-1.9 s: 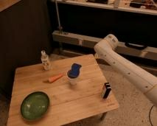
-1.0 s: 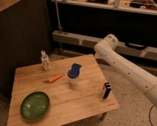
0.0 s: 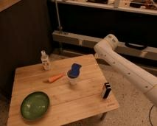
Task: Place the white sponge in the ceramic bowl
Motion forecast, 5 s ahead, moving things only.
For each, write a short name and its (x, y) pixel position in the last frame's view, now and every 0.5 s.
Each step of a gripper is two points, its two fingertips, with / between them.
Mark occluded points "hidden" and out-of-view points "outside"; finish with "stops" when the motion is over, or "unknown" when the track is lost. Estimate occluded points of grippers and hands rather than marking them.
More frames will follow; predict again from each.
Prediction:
robot's right gripper: (112, 58)/(95, 57) (113, 58)/(95, 57) (112, 61)/(92, 61) (111, 60)/(92, 60) (109, 56)/(89, 55) (101, 61)/(80, 57) (89, 67)/(69, 60) (82, 77)/(64, 68) (81, 75)/(63, 69) (83, 75)/(66, 70) (83, 71)/(66, 67)

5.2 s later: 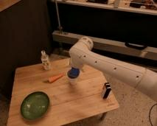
blue and white sponge: (75, 71) (75, 71) (75, 71) (75, 71) (75, 71) (75, 71) (75, 71) (77, 71) (82, 63) (82, 57) (75, 54)
robot's right gripper: (82, 70)/(65, 67) (80, 71)/(63, 68) (79, 72)/(63, 69) (81, 70)/(64, 68) (81, 71)/(65, 69) (81, 71)/(66, 71) (77, 73)/(71, 73) (78, 72)/(74, 72) (82, 66)/(77, 65) (82, 60)/(77, 59) (77, 58)/(71, 58)

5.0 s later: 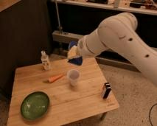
blue and white sponge: (75, 54) (65, 52) (65, 52) (65, 50) (45, 46) (31, 60) (18, 75) (18, 83) (19, 87) (20, 91) (26, 95)
robot's right gripper: (77, 58)/(71, 58) (67, 58)/(60, 57) (67, 58)/(60, 57) (66, 56)/(59, 56) (49, 51)/(41, 52) (28, 62)/(19, 65) (19, 78)/(10, 82) (19, 87)/(11, 92) (20, 89)/(12, 93) (20, 92)/(13, 97) (27, 96)/(21, 100)

